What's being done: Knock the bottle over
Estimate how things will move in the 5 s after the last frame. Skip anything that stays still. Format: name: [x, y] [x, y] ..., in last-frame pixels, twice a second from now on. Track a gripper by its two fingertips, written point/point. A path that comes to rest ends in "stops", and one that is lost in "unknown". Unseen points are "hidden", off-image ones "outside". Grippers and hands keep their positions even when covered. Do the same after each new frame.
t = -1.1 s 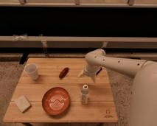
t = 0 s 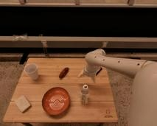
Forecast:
robot's right gripper: [93, 83]/[78, 79] [93, 83]/[78, 79] [93, 83]/[78, 79] [95, 82]/[79, 78] [97, 88]/[80, 84] [97, 93]/[80, 89] [96, 93]/[79, 89] [95, 92]/[77, 87] [94, 94]/[76, 90] [92, 95]/[74, 92] [86, 96]/[67, 93]

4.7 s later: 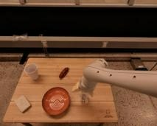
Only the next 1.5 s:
clear plastic bottle with white cap: [85, 95] [82, 95] [84, 86] [85, 77]
robot's right gripper: [90, 96]/[72, 93] [84, 95]/[65, 92] [81, 91]/[62, 88] [83, 90]/[65, 87]

